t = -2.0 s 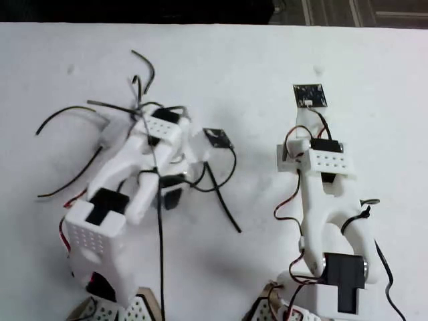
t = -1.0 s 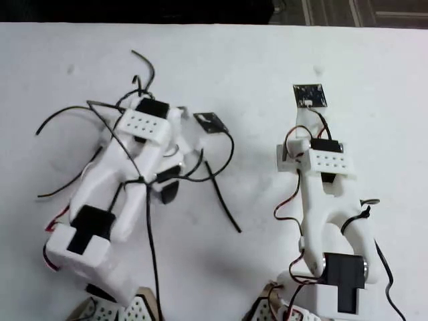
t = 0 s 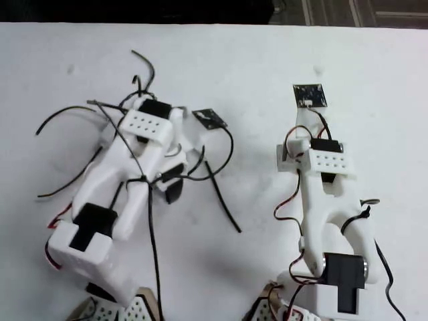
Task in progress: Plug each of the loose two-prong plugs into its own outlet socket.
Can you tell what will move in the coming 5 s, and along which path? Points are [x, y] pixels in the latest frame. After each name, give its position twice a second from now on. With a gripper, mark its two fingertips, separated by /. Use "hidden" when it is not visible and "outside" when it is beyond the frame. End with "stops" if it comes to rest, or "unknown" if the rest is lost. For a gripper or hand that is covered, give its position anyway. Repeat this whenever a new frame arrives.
white outlet socket with black wire: [167, 183] [173, 207] stops
white two-prong plug with black wire: [214, 182] [214, 182] [214, 182] [214, 182] [219, 181] [233, 178] [246, 175] [256, 180] [251, 169] [249, 164] [250, 165]
left gripper: [169, 202]/[157, 181] [181, 207]/[152, 184] [145, 181]/[119, 164] [106, 182]/[86, 172] [100, 188]/[83, 184] [101, 191]/[85, 187] [102, 193]/[87, 190] stops
right gripper: [296, 159]/[305, 159] [296, 159]/[305, 159] [278, 164]/[288, 163] [237, 183]/[250, 177] [222, 195]/[235, 187] [240, 187]/[251, 181] [258, 178]/[267, 176] [264, 172]/[276, 170] [248, 174]/[266, 171] [244, 190]/[264, 184] [250, 199]/[267, 193]

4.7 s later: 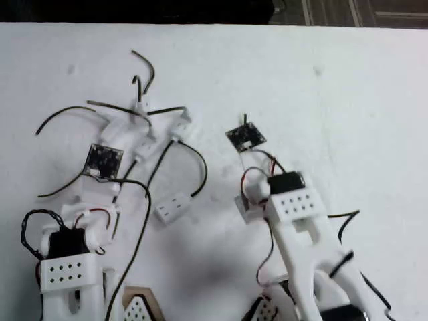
white two-prong plug with black wire: [249, 164] [250, 165] [251, 167] [235, 156] [215, 141] [196, 127] [191, 138] [190, 157] [196, 174] [204, 192] [205, 198]
left gripper: [104, 195]/[89, 192] [104, 195]/[89, 192] [104, 195]/[89, 192] [100, 184]/[85, 182] [96, 171]/[80, 169] [92, 157]/[75, 156] [128, 160]/[114, 157] [174, 166]/[165, 160] [183, 178]/[177, 172] [184, 191]/[179, 185] [166, 198]/[161, 192]
right gripper: [246, 199]/[265, 192] [252, 198]/[269, 193] [255, 198]/[266, 195] [241, 193]/[251, 189] [224, 187]/[234, 181] [206, 180]/[217, 173] [193, 187]/[203, 179] [180, 198]/[190, 189] [177, 203]/[185, 195] [175, 207]/[183, 200] [171, 209]/[179, 202]

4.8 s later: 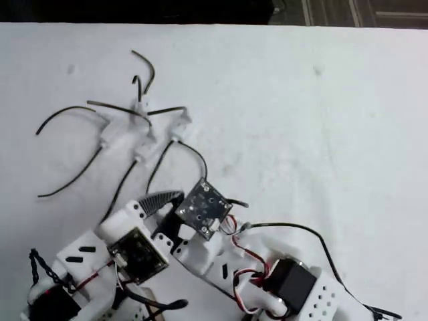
white outlet socket with black wire: [173, 207] [173, 207] [173, 207] [173, 207] [173, 207] [173, 207] [173, 207] [176, 208] [181, 211] stops
white two-prong plug with black wire: [209, 202] [197, 193] [186, 184] [184, 181] [178, 182] [171, 189] [169, 196] [177, 197] [183, 197] [176, 199] [176, 199]
left gripper: [184, 199]/[181, 193] [140, 195]/[133, 191] [96, 191]/[85, 190] [88, 190]/[75, 189] [88, 190]/[75, 189] [88, 190]/[75, 189] [88, 190]/[75, 189] [89, 190]/[76, 189] [93, 192]/[79, 190] [120, 200]/[101, 192] [170, 217]/[146, 194]
right gripper: [174, 210]/[181, 203] [167, 207]/[175, 200] [160, 204]/[168, 197] [162, 205]/[169, 198] [160, 207]/[168, 200] [162, 214]/[168, 207] [165, 221]/[171, 213] [169, 224]/[176, 214] [179, 221]/[187, 211] [201, 205]/[210, 199] [233, 177]/[243, 175]

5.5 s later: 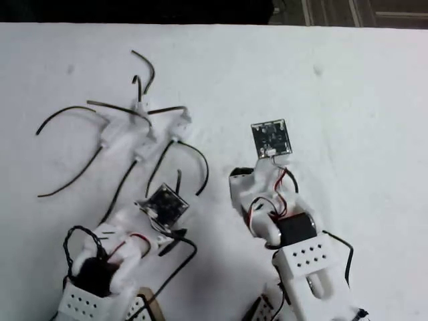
white outlet socket with black wire: [181, 211] [181, 211] [181, 211] [181, 204] [182, 185] [182, 167] [185, 165] stops
white two-prong plug with black wire: [176, 199] [176, 199] [177, 199] [178, 190] [179, 170] [180, 150] [183, 146] stops
white socket and plug with short bent wire: [179, 128] [179, 128] [179, 128] [178, 127] [176, 123] [175, 120] stops
white socket and plug with long wires: [144, 147] [144, 147] [144, 147] [143, 146] [141, 142] stops
left gripper: [186, 231]/[161, 205] [187, 230]/[160, 204] [185, 228]/[162, 203] [181, 209]/[163, 192] [172, 174]/[153, 160] [164, 139]/[142, 128] [117, 121]/[94, 111] [105, 136]/[75, 123] [111, 167]/[97, 164] [123, 182]/[112, 179] [127, 200]/[116, 196]
right gripper: [235, 171]/[245, 169] [235, 171]/[245, 169] [235, 172]/[245, 170] [235, 174]/[245, 172] [235, 174]/[245, 172] [235, 174]/[245, 172] [235, 174]/[245, 172] [236, 174]/[246, 172] [240, 177]/[249, 175] [238, 185]/[246, 183] [240, 198]/[248, 196]

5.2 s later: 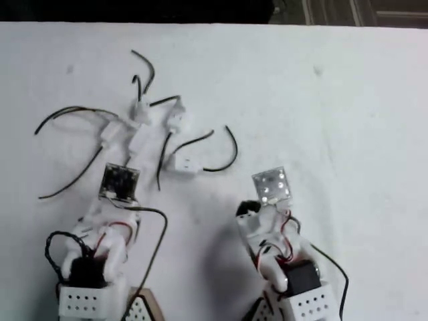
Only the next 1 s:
left gripper: [128, 207]/[118, 203] [129, 214]/[119, 211] [129, 222]/[120, 219]
right gripper: [241, 204]/[249, 201] [249, 215]/[257, 212] [256, 225]/[265, 223]

